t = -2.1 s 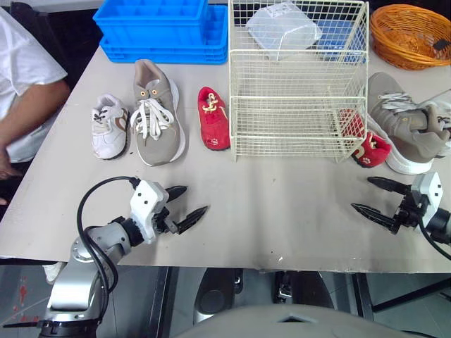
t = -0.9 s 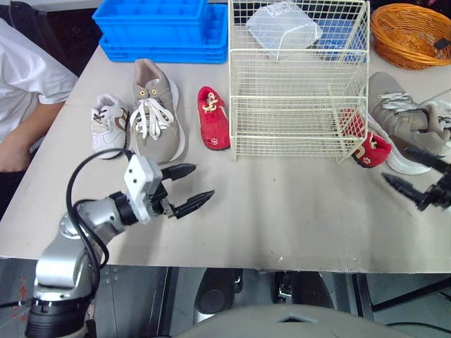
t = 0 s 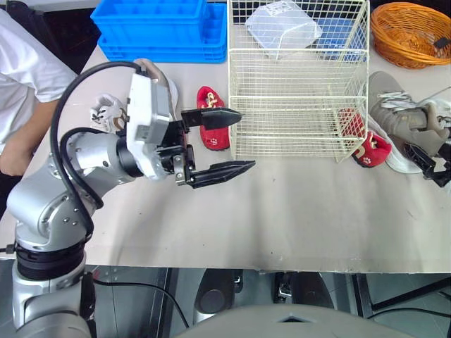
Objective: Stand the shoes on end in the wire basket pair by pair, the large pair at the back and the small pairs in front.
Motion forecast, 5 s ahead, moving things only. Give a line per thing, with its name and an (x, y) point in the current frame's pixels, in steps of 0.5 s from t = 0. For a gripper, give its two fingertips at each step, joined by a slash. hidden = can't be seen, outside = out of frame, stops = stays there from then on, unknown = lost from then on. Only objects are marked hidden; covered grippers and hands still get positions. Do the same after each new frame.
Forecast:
large grey sneaker: (407, 123) (422, 84) (438, 46) (282, 53) (254, 139) (263, 132) (273, 125) (283, 107) (297, 63) (307, 55) (312, 47)
left gripper: (242, 116)/(256, 163) (240, 112)/(254, 158) (239, 107)/(252, 154) (156, 13)/(177, 60) (212, 104)/(216, 147) (222, 109)/(226, 141) (233, 114)/(236, 134) (244, 106)/(248, 115) (260, 61)/(266, 69) (271, 50)/(279, 61) (262, 48)/(272, 64)
right gripper: (433, 134)/(404, 144) outside outside (377, 60)/(366, 77) (310, 123)/(317, 134) (317, 90)/(320, 129) (324, 58)/(324, 124) (345, 29)/(337, 106) (377, 16)/(348, 48) (349, 12)/(321, 21) (344, 6)/(335, 8)

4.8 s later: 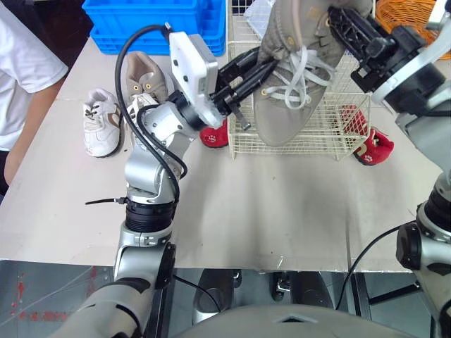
large grey sneaker: (307, 53) (320, 38) (332, 23) (338, 17) (335, 25) (332, 32) (333, 35) (332, 36) (328, 37) (330, 35) (332, 34)
large grey sneaker: (153, 112) (153, 112) (153, 112) (153, 112) (152, 112) (151, 111) (151, 111) (148, 112) (143, 112) (130, 86) (117, 61)
small red shoe: (366, 137) (366, 137) (366, 137) (365, 137) (365, 136) (364, 136) (364, 136) (361, 136) (357, 137) (358, 135) (360, 134)
left gripper: (271, 49)/(278, 61) (250, 46)/(264, 67) (230, 43)/(251, 73) (215, 44)/(241, 78) (209, 51)/(236, 82) (203, 58)/(231, 87) (147, 58)/(179, 72) (119, 70)/(142, 75) (133, 92)/(135, 97) (111, 61)/(114, 67) (90, 29)/(93, 37)
right gripper: (338, 7)/(329, 9) (352, 4)/(343, 6) (365, 2)/(357, 2) (377, 0)/(364, 2) (386, 1)/(361, 5) (395, 1)/(358, 9) (352, 53)/(322, 82) (311, 93)/(290, 135) (295, 101)/(275, 145) (294, 94)/(274, 138) (293, 87)/(272, 131)

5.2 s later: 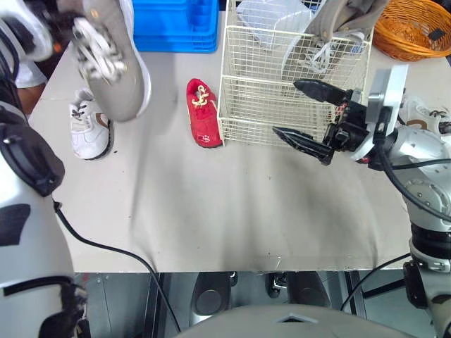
large grey sneaker: (111, 51) hidden hidden (268, 9) (268, 23) (268, 33) (268, 35) stops
small red shoe: (361, 134) (361, 134) (361, 134) (362, 134) (363, 134) (363, 134) (363, 134) (363, 134) (362, 135) (354, 137) (323, 145)
left gripper: (82, 17)/(85, 25) outside outside outside outside (239, 0)/(264, 0) (221, 0)/(270, 0) (244, 59)/(269, 86) (267, 103)/(271, 147) (272, 109)/(273, 153) (269, 114)/(268, 156)
right gripper: (293, 84)/(272, 128) (325, 63)/(294, 102) (353, 45)/(313, 81) (370, 42)/(326, 74) (384, 37)/(335, 67) (387, 36)/(336, 67) (404, 76)/(359, 100) (404, 127)/(370, 141) (391, 145)/(370, 153) (378, 148)/(369, 151) (353, 150)/(348, 154)

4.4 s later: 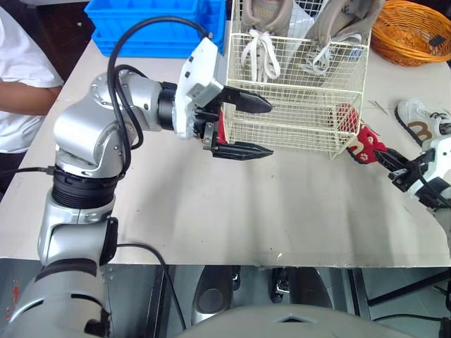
small red shoe: (360, 135) (330, 144) (299, 152) (277, 152) (272, 139) (287, 121) (301, 111) (318, 84) (355, 42) (347, 63) (339, 83)
left gripper: (273, 108)/(274, 152) (269, 113)/(269, 155) (266, 118)/(264, 158) (262, 129)/(261, 155) (262, 129)/(266, 142) (271, 113)/(279, 126) (280, 108)/(289, 123) (273, 99)/(284, 126) (251, 78)/(267, 113) (239, 76)/(257, 110) (227, 74)/(246, 106)
right gripper: (383, 148)/(373, 151) (358, 149)/(353, 154) (332, 151)/(332, 157) (311, 148)/(314, 155) (319, 126)/(310, 150) (339, 102)/(315, 138) (322, 109)/(309, 117) (338, 86)/(330, 89) (384, 40)/(372, 41) (396, 54)/(370, 55) (408, 69)/(367, 68)

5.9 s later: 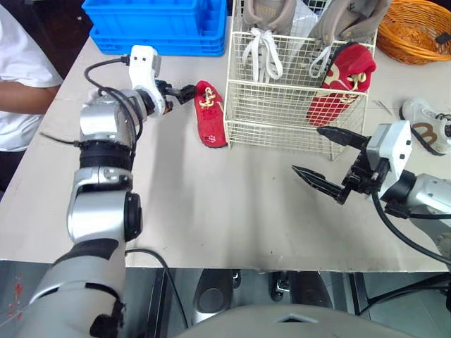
large grey sneaker: (268, 37) (266, 37) (260, 36) (259, 36) (265, 37) stops
small red shoe: (210, 114) (209, 116) (199, 120) (183, 87) (187, 8) (221, 21) (245, 36) (254, 56) (258, 68) stops
left gripper: (192, 87)/(197, 92) (200, 100)/(204, 105) (188, 108)/(191, 113) (165, 72)/(169, 78) (158, 0)/(164, 0) (192, 0)/(200, 0) (215, 11)/(229, 13) (219, 38)/(248, 47) (221, 55)/(258, 69) (217, 57)/(256, 76) (229, 57)/(257, 91)
right gripper: (316, 130)/(292, 166) (315, 130)/(290, 165) (315, 128)/(288, 164) (318, 118)/(289, 154) (330, 91)/(296, 124) (342, 82)/(305, 113) (351, 78)/(312, 106) (355, 81)/(315, 107) (369, 82)/(329, 106) (398, 82)/(359, 103) (436, 113)/(401, 121)

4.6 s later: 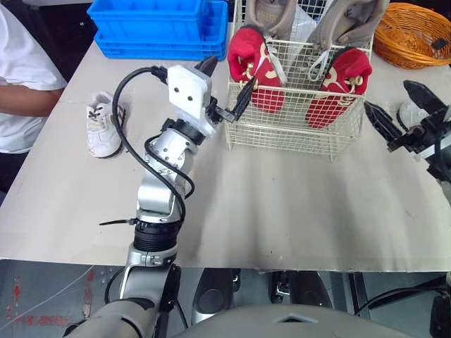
small white shoe with brown logo: (432, 129) (431, 128) (431, 128) (431, 128) (431, 126) (432, 113) (426, 23) (292, 110) (273, 146) (270, 143) (285, 134)
left gripper: (216, 57)/(255, 77) (232, 57)/(258, 94) (250, 86)/(271, 127) (254, 98)/(272, 137) (262, 109)/(274, 152) (259, 111)/(271, 154) (248, 111)/(257, 150) (244, 108)/(253, 147) (250, 130)/(256, 163) (252, 138)/(258, 154) (266, 130)/(273, 146)
right gripper: (404, 82)/(364, 102) (444, 121)/(410, 125) outside (446, 131)/(432, 144) (443, 129)/(432, 141) (445, 117)/(443, 132) outside (340, 105)/(342, 118) (303, 130)/(309, 141) (301, 125)/(303, 149) (321, 127)/(304, 166)

